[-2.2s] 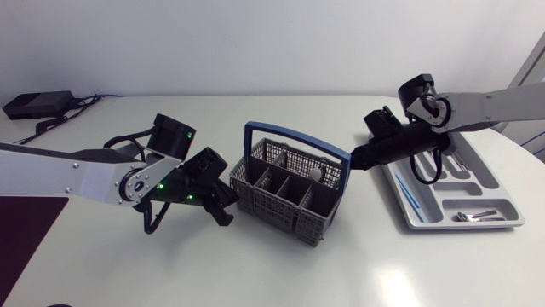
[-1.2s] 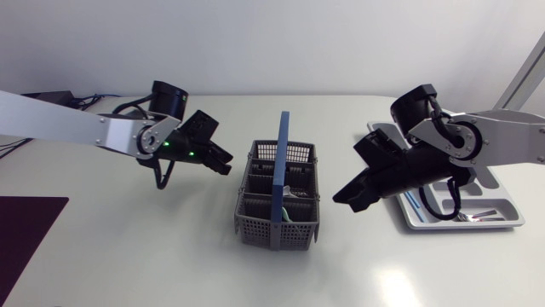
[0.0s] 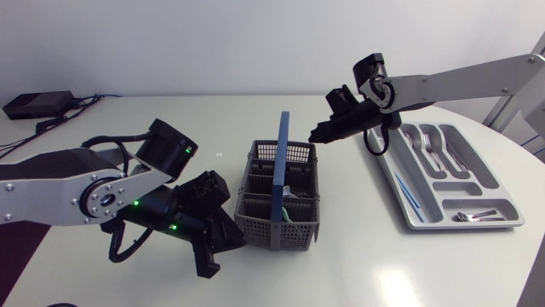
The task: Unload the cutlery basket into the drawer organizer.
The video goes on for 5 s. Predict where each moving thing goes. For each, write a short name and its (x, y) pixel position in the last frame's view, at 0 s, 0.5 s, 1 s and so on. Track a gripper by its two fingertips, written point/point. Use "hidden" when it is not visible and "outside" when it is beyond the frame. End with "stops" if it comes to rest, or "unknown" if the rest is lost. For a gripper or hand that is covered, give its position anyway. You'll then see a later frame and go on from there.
gray cutlery basket with blue handle: (278, 190) (276, 187) (275, 184) (279, 183) (284, 182) (285, 182) (285, 182) (286, 182) (288, 181) stops
small metal spoon: (297, 195) (280, 192) (262, 189) (263, 187) (266, 187) (268, 188) (268, 188) (268, 187) (271, 184) (282, 182) (307, 186)
mint green plastic spoon: (290, 223) (266, 211) (241, 199) (238, 189) (241, 185) (243, 185) hidden hidden hidden hidden (247, 185)
robot's left gripper: (243, 237)/(246, 246) (232, 218)/(236, 225) (222, 193)/(227, 198) (231, 168)/(236, 173) (219, 133)/(226, 145) (251, 156)/(252, 177) (260, 162)/(257, 182) (264, 158)/(260, 170) (260, 165)/(259, 167) (271, 143)/(270, 144) (282, 154)/(282, 155)
robot's right gripper: (309, 142)/(311, 142) (312, 152)/(313, 151) (324, 172)/(326, 171) (335, 197)/(337, 196) (345, 198)/(358, 187) (353, 216)/(369, 198) (352, 220)/(368, 199) (352, 221)/(368, 200) (353, 222)/(369, 202) (353, 223)/(369, 201) (353, 219)/(371, 191)

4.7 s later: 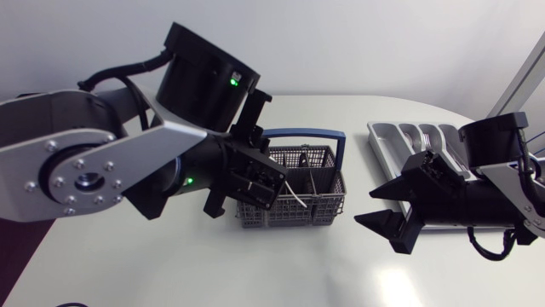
small metal spoon: (287, 183) (320, 188) (347, 193) (351, 198) (351, 203) (356, 209) (403, 217) (443, 214) (478, 201) (484, 208) (485, 213)
robot's left gripper: (269, 153)/(269, 154) (292, 166)/(292, 167) (314, 180)/(314, 181) (321, 188)/(321, 189) (317, 189)/(320, 196) (307, 177)/(319, 198) (289, 115)/(306, 140) (264, 121)/(279, 146) (257, 132)/(271, 159) (254, 138)/(267, 166) (244, 141)/(258, 169)
robot's right gripper: (353, 222)/(369, 197) (351, 220)/(371, 188) (332, 209)/(357, 176) (333, 194)/(341, 182) (333, 196)/(335, 192) (335, 204)/(336, 201) (372, 211)/(373, 209) (411, 214)/(412, 212) (452, 203)/(453, 201) (484, 211)/(484, 209) (486, 217)/(486, 216)

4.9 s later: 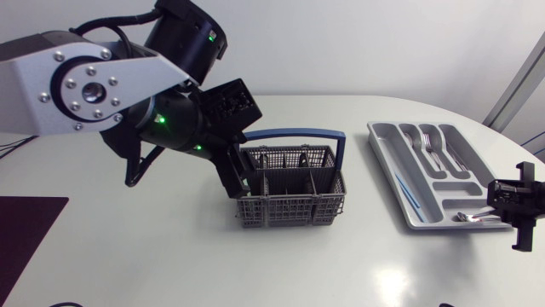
small metal spoon: (489, 213) (471, 213) (471, 214) (471, 214) (471, 214) (471, 214) hidden hidden hidden hidden hidden
robot's left gripper: (246, 140)/(259, 168) (237, 148)/(249, 179) (223, 144)/(233, 177) (237, 159)/(252, 173) (231, 164)/(246, 173) (234, 165)/(246, 172) (240, 163)/(250, 169) (239, 167)/(246, 171) (241, 165)/(248, 170) (245, 165)/(252, 169) (237, 158)/(244, 163)
robot's right gripper: (489, 216)/(489, 215) (481, 220)/(483, 200) (443, 200)/(456, 172) (390, 216)/(408, 192) (385, 220)/(403, 197) (385, 221)/(403, 198) (385, 221)/(403, 198) (382, 220)/(401, 195) (349, 218)/(368, 189) (344, 220)/(364, 191) (350, 223)/(372, 199)

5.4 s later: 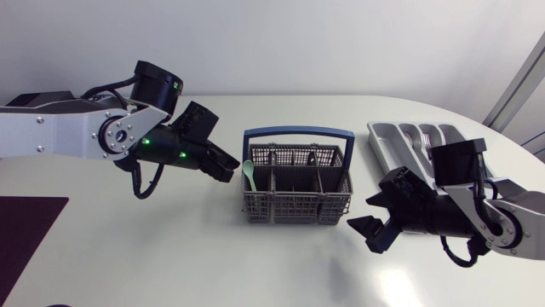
mint green plastic spoon: (252, 182) (252, 182) (253, 182) (253, 181) (256, 179) (258, 177) (261, 176) (264, 176) (264, 175) (261, 172) (257, 169)
robot's left gripper: (235, 160)/(241, 165) (242, 167)/(248, 173) (244, 169)/(250, 174) (246, 166)/(252, 171) (251, 167)/(257, 172) (255, 163)/(262, 170) (262, 157)/(269, 163) (265, 164)/(271, 169) (260, 157)/(268, 165) (268, 156)/(273, 161) (272, 159)/(273, 160)
robot's right gripper: (346, 225)/(367, 203) (346, 225)/(367, 204) (346, 224)/(367, 203) (344, 229)/(364, 204) (309, 214)/(331, 187) (310, 217)/(331, 190) (310, 219)/(331, 192) stops

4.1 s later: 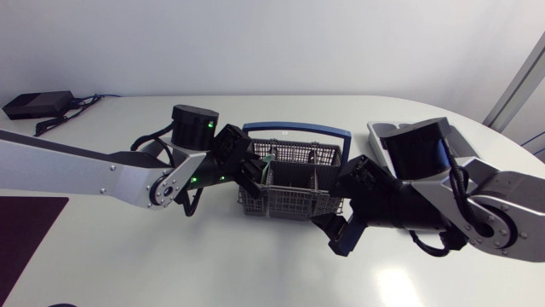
mint green plastic spoon: (264, 175) (260, 172) (256, 169) (252, 165) (252, 135) (274, 136) (292, 142) (302, 144) (305, 150) (368, 166) (435, 184)
robot's left gripper: (261, 156)/(270, 164) (271, 156)/(275, 159) (271, 163)/(272, 164) (262, 136)/(263, 137) (251, 97)/(252, 98) (275, 96)/(276, 96) (298, 102)/(299, 102) (301, 105)/(302, 105) (299, 83)/(316, 86) (262, 61)/(288, 68) (226, 92)/(253, 104)
robot's right gripper: (310, 222)/(331, 195) (310, 222)/(331, 195) (310, 222)/(331, 194) (310, 225)/(330, 198) (311, 205)/(334, 177) (287, 160)/(315, 136) (282, 140)/(305, 126) (288, 137)/(293, 134) (293, 141)/(295, 139) (354, 163)/(355, 161) (433, 190)/(433, 188)

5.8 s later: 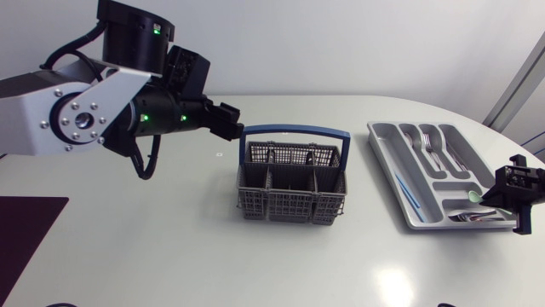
gray cutlery basket with blue handle: (292, 177) (292, 177) (292, 177) (289, 177) (276, 172) (269, 170) stops
mint green plastic spoon: (490, 204) (485, 207) (480, 210) stops
robot's left gripper: (213, 102)/(243, 115) (202, 119)/(229, 133) (207, 140)/(218, 146) (228, 170)/(229, 170) (228, 176)/(229, 176) (217, 174)/(217, 174) (217, 173)/(217, 173) (186, 156)/(188, 157) (139, 128)/(171, 147) (107, 135)/(148, 154) (85, 154)/(131, 167)
robot's right gripper: (478, 206)/(478, 204) (477, 215)/(479, 193) (397, 189)/(404, 173) (346, 185)/(346, 184) (327, 177)/(327, 177) (315, 175)/(315, 175) (320, 170)/(320, 170) (351, 166)/(352, 165) (391, 164)/(423, 142) (429, 164)/(478, 144) (436, 179)/(491, 167)

